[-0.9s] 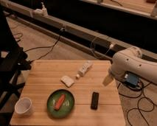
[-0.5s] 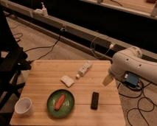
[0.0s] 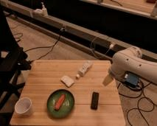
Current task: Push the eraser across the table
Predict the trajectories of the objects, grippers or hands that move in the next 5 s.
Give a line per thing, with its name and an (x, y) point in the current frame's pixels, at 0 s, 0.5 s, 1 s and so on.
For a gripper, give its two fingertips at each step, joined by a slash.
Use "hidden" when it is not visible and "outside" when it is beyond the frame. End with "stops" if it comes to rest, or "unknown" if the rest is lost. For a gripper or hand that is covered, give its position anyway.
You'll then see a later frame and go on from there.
black rectangular eraser: (95, 101) (95, 101) (95, 101) (95, 101) (95, 101) (95, 101) (95, 101) (95, 101) (95, 101) (92, 100) (89, 98)
robot's right gripper: (105, 84)/(116, 71) (105, 84)/(116, 71) (107, 82)/(114, 74) (109, 78)/(110, 77) (110, 88)/(111, 88) (111, 92)/(111, 92) (109, 95)/(110, 94) (107, 99)/(107, 98) (105, 102)/(105, 101) (98, 105)/(98, 104) (92, 103)/(93, 102)

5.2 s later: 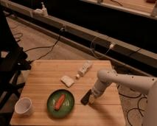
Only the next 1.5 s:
black rectangular eraser: (87, 97) (82, 94) (79, 92) (79, 89)
robot's right gripper: (91, 101)/(91, 101) (86, 98)/(87, 97) (79, 97)/(80, 96) (78, 93)/(78, 92)

